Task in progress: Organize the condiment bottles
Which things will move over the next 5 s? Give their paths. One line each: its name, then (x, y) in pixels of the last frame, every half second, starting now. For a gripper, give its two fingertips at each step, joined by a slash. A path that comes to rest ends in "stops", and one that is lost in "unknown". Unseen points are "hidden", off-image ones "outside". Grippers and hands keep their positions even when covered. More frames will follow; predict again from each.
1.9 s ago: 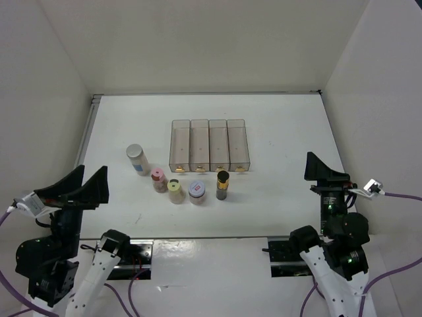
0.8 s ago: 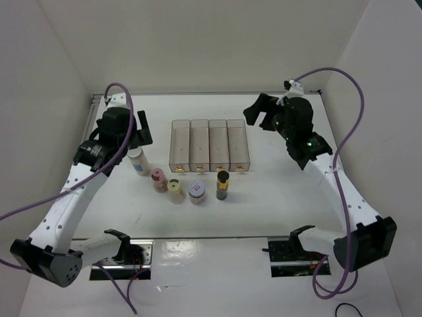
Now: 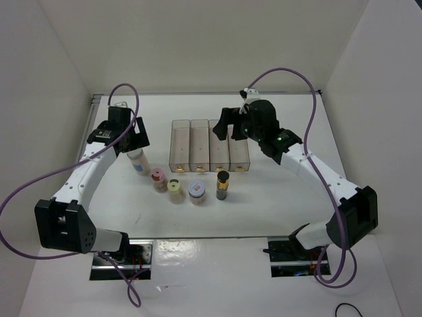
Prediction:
white bottle with silver cap: (138, 160) (138, 160) (138, 160) (136, 156) (145, 125) (168, 113) (176, 116) (179, 121) (179, 125) stops
robot's left gripper: (122, 149)/(144, 143) (125, 156)/(146, 150) (128, 155)/(143, 151) (127, 154)/(142, 150) (135, 118)/(152, 116) (161, 104)/(177, 105) (170, 110)/(185, 112) (172, 112)/(186, 113) (171, 118)/(186, 119) (173, 118)/(187, 119) (167, 116)/(188, 117)
robot's right gripper: (214, 129)/(234, 127) (209, 130)/(229, 127) (209, 130)/(230, 127) (210, 129)/(230, 126) (211, 127)/(232, 124) (214, 128)/(236, 126) (216, 133)/(238, 131) (216, 134)/(238, 132) (216, 135)/(237, 134) stops

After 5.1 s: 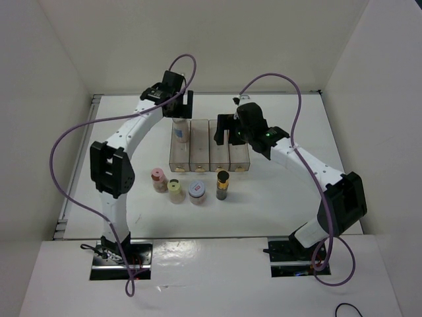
pink-capped bottle: (159, 180) (159, 180) (159, 180) (159, 180) (157, 175) (161, 150) (187, 126) (197, 129) stops
robot's left gripper: (166, 114)/(187, 116) (138, 138)/(162, 136) (141, 169)/(163, 167) (147, 174)/(166, 173) (150, 174)/(162, 173) (151, 143)/(164, 143) (178, 119)/(191, 120) (191, 122)/(202, 124) (192, 124)/(203, 126) (192, 124)/(211, 129) (182, 119)/(205, 124)
robot's right gripper: (216, 137)/(236, 136) (216, 138)/(236, 137) (215, 139)/(236, 137) (215, 138)/(236, 137) (215, 138)/(236, 137) (218, 137)/(239, 136) (236, 137)/(257, 139) stops

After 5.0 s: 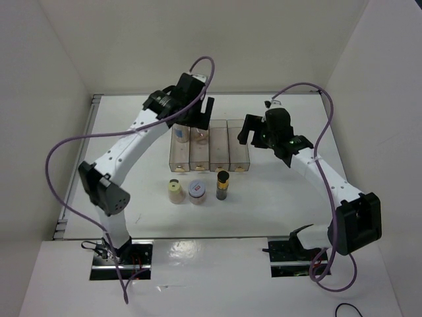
pink-capped bottle: (198, 130) (198, 130) (199, 130) (200, 130) (200, 130) (200, 130) (200, 130) (204, 136) stops
robot's left gripper: (182, 119)/(205, 124) (159, 160)/(182, 162) (163, 165)/(185, 167) (158, 164)/(180, 164) (158, 165)/(180, 166) (158, 166)/(180, 166) (158, 167)/(181, 167) (159, 167)/(181, 168) stops
robot's right gripper: (239, 136)/(260, 140) (219, 105)/(239, 105) (196, 116)/(212, 110) (184, 116)/(199, 107) (187, 119)/(202, 111) (188, 121)/(200, 115) (189, 119)/(198, 114) (194, 124)/(203, 119) (194, 122)/(204, 117) (197, 126)/(208, 122) (197, 122)/(208, 118)

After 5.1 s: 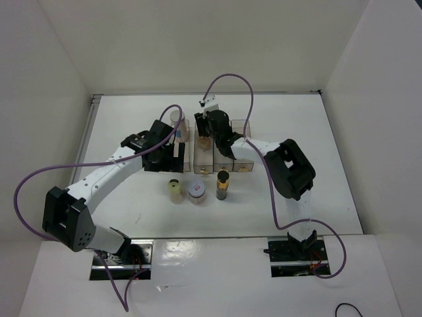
pink-capped bottle: (204, 137) (205, 137) (205, 137) (205, 137) (205, 137) (205, 137) (205, 137) (202, 137) (199, 137) stops
yellow-capped bottle: (175, 192) (175, 192) (175, 192) (175, 192) (175, 192) (175, 192) (175, 192) (175, 192) (174, 191) (174, 186) (178, 156)
clear bin with gold knob: (204, 148) (204, 147) (204, 147) (204, 147) (204, 147) (204, 147) (203, 147) (200, 147) (197, 147) stops
clear bin with gold knob: (223, 146) (223, 146) (223, 146) (223, 146) (223, 146) (223, 146) (223, 146) (220, 146) (216, 146) (212, 145) (212, 145)
clear bin with gold knob: (242, 146) (242, 146) (242, 146) (242, 146) (242, 146) (242, 146) (242, 146) (239, 145) (235, 145) stops
robot's left gripper: (160, 170)/(182, 171) (160, 171)/(182, 171) (160, 169)/(182, 170) (163, 172)/(185, 174) (162, 180)/(184, 183) (164, 184)/(186, 187) (163, 186)/(183, 188) (164, 187)/(181, 189) (165, 189)/(180, 190) (165, 188)/(178, 190) (172, 149)/(186, 150)
robot's right gripper: (198, 124)/(208, 120) (197, 124)/(211, 118) (198, 119)/(219, 114) (232, 109)/(255, 113) (254, 128)/(270, 134) (262, 137)/(269, 140) (258, 145)/(263, 147) (252, 146)/(256, 148) (248, 142)/(257, 144) (246, 135)/(266, 141) (251, 124)/(272, 132)

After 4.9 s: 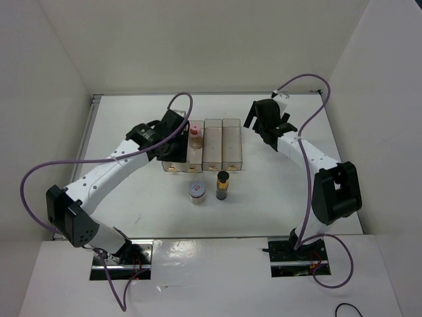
yellow-capped bottle: (175, 160) (188, 141) (191, 143) (193, 147) (194, 152) stops
black and gold grinder bottle: (222, 186) (222, 186) (222, 186) (222, 186) (222, 186) (222, 186) (222, 186) (222, 186) (222, 186) (222, 186) (222, 170)
robot's left gripper: (171, 158)/(184, 159) (180, 141)/(192, 142) (184, 143)/(197, 144) (187, 145)/(199, 147) (188, 149)/(200, 151) (184, 149)/(203, 153) (169, 127)/(193, 129) (157, 140)/(180, 139) (155, 145)/(178, 144) (155, 145)/(177, 144) (151, 144)/(174, 142)
robot's right gripper: (251, 121)/(271, 129) (252, 129)/(272, 136) (251, 122)/(272, 130) (249, 122)/(270, 129) (248, 118)/(269, 124) (237, 120)/(258, 122) (218, 139)/(239, 133) (217, 165)/(237, 160) (214, 177)/(233, 172) (217, 176)/(228, 174) (216, 158)/(228, 155)

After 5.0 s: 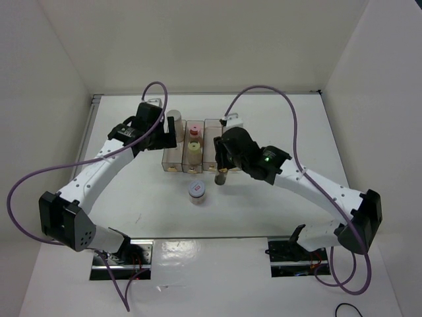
black and gold grinder bottle: (222, 170) (216, 133) (216, 130) (211, 132) (212, 136) stops
robot's left gripper: (151, 144)/(174, 142) (147, 144)/(169, 141) (144, 143)/(166, 140) (143, 143)/(165, 140) (143, 144)/(165, 140) (143, 146)/(165, 143) (139, 146)/(162, 141) (132, 153)/(152, 145) stops
robot's right gripper: (216, 158)/(228, 155) (210, 124)/(222, 121) (211, 120)/(221, 118) (206, 122)/(216, 120) (207, 127)/(217, 125) (202, 128)/(223, 125) (204, 113)/(229, 110) (189, 188)/(211, 179) (188, 192)/(209, 182) (188, 192)/(205, 184) (189, 192)/(204, 185)

